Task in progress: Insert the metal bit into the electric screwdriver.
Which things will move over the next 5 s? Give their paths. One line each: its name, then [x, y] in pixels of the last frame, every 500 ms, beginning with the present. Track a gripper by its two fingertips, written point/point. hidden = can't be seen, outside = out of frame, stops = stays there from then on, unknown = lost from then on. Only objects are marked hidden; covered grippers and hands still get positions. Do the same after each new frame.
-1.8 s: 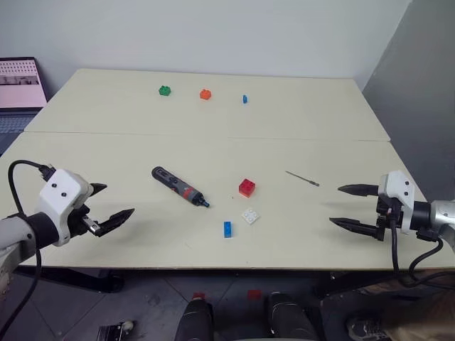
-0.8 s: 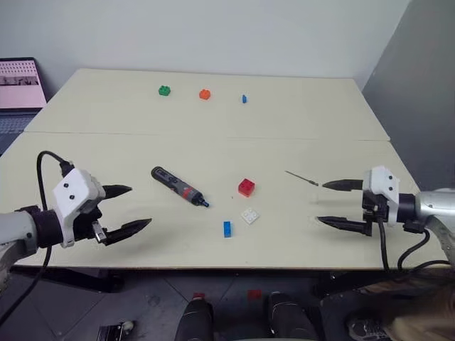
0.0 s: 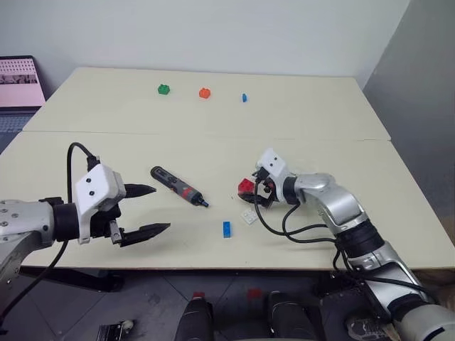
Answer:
red and orange toy brick: [246, 188] [245, 188] [307, 182] [370, 176] [369, 184] [373, 186] stops
white square toy brick: [249, 216] [249, 216] [249, 216] [249, 216] [249, 216] [249, 216] [249, 216] [249, 216] [253, 214] [275, 199] [313, 204]
left gripper: [156, 190]/[171, 224] [160, 191]/[173, 225] [172, 183]/[185, 217] [183, 175]/[197, 210] [188, 163]/[203, 195] [188, 163]/[203, 195] [179, 178]/[193, 210] [173, 201]/[183, 236] [173, 207]/[181, 244] [178, 196]/[188, 234] [189, 191]/[198, 230]
right gripper: [252, 175]/[237, 195] [248, 181]/[239, 192] [309, 175]/[300, 185] [369, 168]/[361, 178] [370, 175]/[356, 182] [367, 146]/[340, 162] [279, 184]/[272, 215] [257, 199]/[246, 226] [253, 204]/[243, 224] [276, 192]/[268, 203] [314, 186]/[303, 195]

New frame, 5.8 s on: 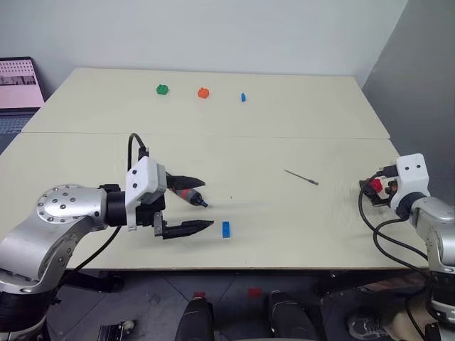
blue rectangular toy brick: [227, 229] [227, 229] [227, 229] [227, 229] [227, 229] [227, 227] [298, 195] [347, 179] [349, 180] [350, 182] [352, 183]
left gripper: [206, 184]/[214, 222] [203, 182]/[212, 219] [189, 173]/[203, 209] [176, 196]/[183, 234] [177, 202]/[183, 241] [178, 203]/[184, 243] [199, 197]/[204, 237] [209, 191]/[215, 231] [204, 186]/[212, 224] [199, 181]/[210, 217] [178, 178]/[185, 215]
right gripper: [374, 176]/[360, 181] [375, 157]/[345, 169] [310, 167]/[293, 195] [240, 212]/[240, 247] [231, 215]/[230, 241] [225, 219]/[223, 235] [300, 189]/[293, 201] [354, 172]/[341, 183] [359, 168]/[342, 184] [365, 165]/[342, 185] [346, 176]/[332, 205]

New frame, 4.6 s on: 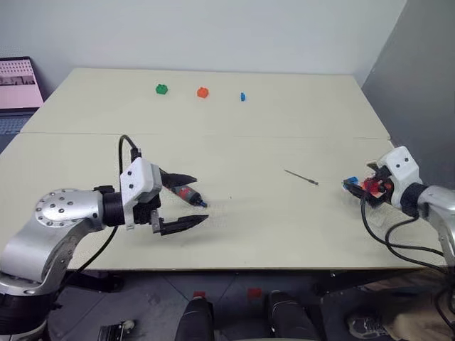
dark grey electric screwdriver: [180, 187] [180, 187] [180, 187] [180, 187] [180, 187] [183, 187] [200, 178] [224, 164] [245, 147] [241, 152] [237, 155]
left gripper: [198, 180]/[209, 215] [175, 178]/[181, 215] [171, 178]/[167, 214] [200, 181]/[184, 210] [208, 185]/[190, 210] [207, 190]/[196, 208] [219, 178]/[216, 190] [244, 152]/[244, 161] [255, 125]/[265, 136] [243, 129]/[256, 136] [236, 132]/[249, 141]
right gripper: [366, 164]/[343, 185] [342, 180]/[330, 211] [322, 196]/[319, 236] [317, 201]/[314, 241] [314, 203]/[309, 244] [314, 205]/[308, 247] [314, 201]/[308, 243] [315, 192]/[307, 233] [315, 164]/[301, 201] [310, 147]/[293, 182] [311, 150]/[296, 184]

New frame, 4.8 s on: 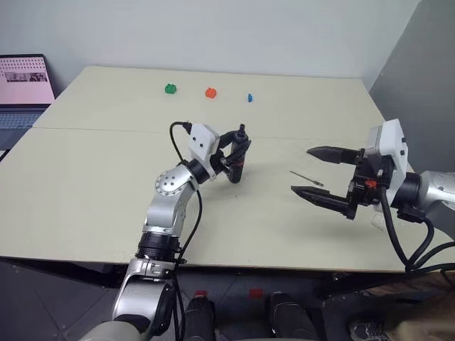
dark grey electric screwdriver: [238, 155] [235, 155] [235, 155] [235, 155] [234, 155] [233, 152] [238, 144] [241, 154] stops
thin metal bit: [302, 178] [302, 178] [302, 178] [302, 178] [302, 177] [297, 162] [286, 109] [279, 74] [251, 84] [237, 94] [238, 95]
left gripper: [237, 132]/[251, 141] [233, 133]/[247, 141] [235, 132]/[248, 141] [236, 132]/[249, 141] [235, 133]/[248, 141] [233, 129]/[247, 137] [235, 120]/[250, 126] [238, 131]/[253, 137] stops
right gripper: [306, 151]/[291, 187] [317, 148]/[304, 181] [312, 153]/[303, 181] [300, 165]/[295, 185] [301, 174]/[298, 180] [298, 160]/[296, 164] [287, 109]/[284, 113] [279, 75]/[276, 78] [251, 86]/[248, 89] [238, 95]/[234, 99] [238, 97]/[235, 100]

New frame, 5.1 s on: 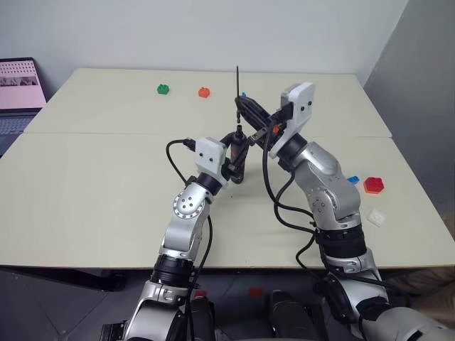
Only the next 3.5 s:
dark grey electric screwdriver: [238, 155] [238, 155] [238, 155] [238, 155] [232, 151] [203, 149] [202, 167] [205, 170]
thin metal bit: [238, 94] [239, 101] [240, 105] [240, 107] [242, 102] [243, 133] [249, 170] [252, 178]
left gripper: [235, 133]/[250, 139] [235, 133]/[250, 139] [235, 133]/[250, 139] [235, 132]/[250, 139] [231, 129]/[245, 136] [216, 138]/[223, 151] [219, 163]/[221, 177] [223, 168]/[225, 185]
right gripper: [238, 97]/[235, 100] [240, 102]/[236, 105] [240, 105]/[237, 109] [241, 114]/[235, 118] [271, 99]/[247, 112] [305, 133]/[293, 161] [310, 159]/[306, 195] [310, 162]/[306, 198]

